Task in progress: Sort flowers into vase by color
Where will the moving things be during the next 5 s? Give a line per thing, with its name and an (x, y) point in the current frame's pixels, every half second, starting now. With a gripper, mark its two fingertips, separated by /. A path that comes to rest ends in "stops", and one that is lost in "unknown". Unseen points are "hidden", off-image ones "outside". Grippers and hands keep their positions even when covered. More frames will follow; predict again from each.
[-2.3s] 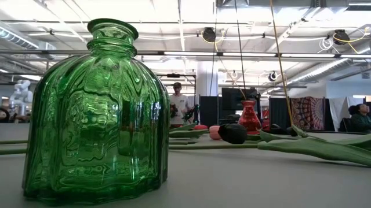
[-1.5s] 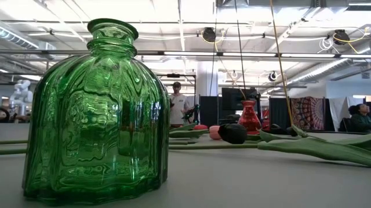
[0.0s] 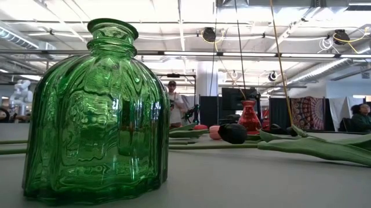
robot's right gripper: outside outside outside/(306, 2) (300, 17)/(303, 25) (307, 50)/(316, 51) (304, 70)/(312, 68) (306, 95)/(317, 95) (302, 116)/(314, 115) (300, 128)/(314, 127) (298, 129)/(313, 129) (299, 129)/(312, 130)

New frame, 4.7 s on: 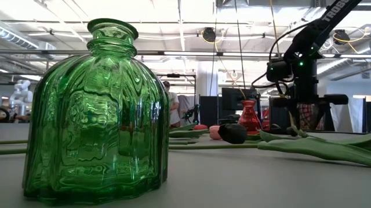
black tulip: (301, 133) (301, 133) (301, 134) (301, 134) (301, 134) (299, 134) (293, 120) (286, 102) (277, 80) (263, 42) (249, 21)
robot's right gripper: (300, 129)/(314, 129) (296, 129)/(310, 130) (299, 138)/(313, 138) (299, 138)/(312, 138) (299, 138)/(306, 138) (301, 138)/(302, 138) (299, 134)/(300, 134) (288, 112)/(289, 113) (271, 81)/(271, 82) (256, 35)/(256, 36) outside

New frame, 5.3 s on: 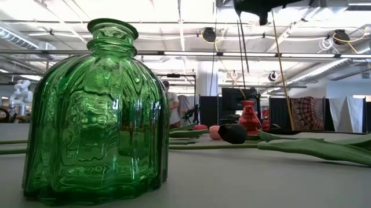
black tulip: (241, 24) (236, 32) (248, 32) (252, 35) (245, 41) (242, 47) (240, 47) (238, 55) (238, 71) (239, 79) (239, 79)
robot's right gripper: (235, 9)/(235, 10) (230, 25)/(230, 25) (246, 19)/(246, 20) (248, 27)/(249, 27) (240, 36)/(240, 36) (237, 41)/(237, 42) (236, 40)/(236, 41) (234, 40)/(235, 42) (235, 44)/(238, 50) (244, 27)/(246, 37) (248, 5)/(246, 18)

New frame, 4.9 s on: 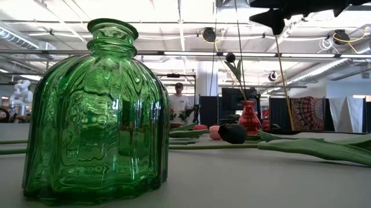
black tulip: (260, 136) (260, 136) (260, 136) (260, 136) (260, 136) (260, 136) (260, 136) (260, 136) (259, 136) (253, 136) (248, 136)
robot's right gripper: (249, 6)/(248, 18) outside/(235, 13) outside/(247, 4) outside/(259, 11) (281, 40)/(258, 50) (280, 75)/(257, 83) (271, 114)/(250, 118) (270, 131)/(252, 134) (274, 140)/(258, 142) (255, 141)/(246, 141) (251, 141)/(249, 141)

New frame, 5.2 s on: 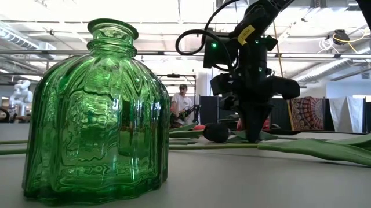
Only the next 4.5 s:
black tulip: (247, 136) (247, 108) (237, 44) (249, 21) (272, 18) (297, 18) (291, 23) (269, 28) (255, 32) (249, 36)
robot's right gripper: (251, 141)/(250, 141) (243, 115)/(243, 115) (229, 42)/(228, 43) outside outside outside outside (265, 4)/(265, 4) (251, 16)/(251, 16) (245, 25)/(245, 25)

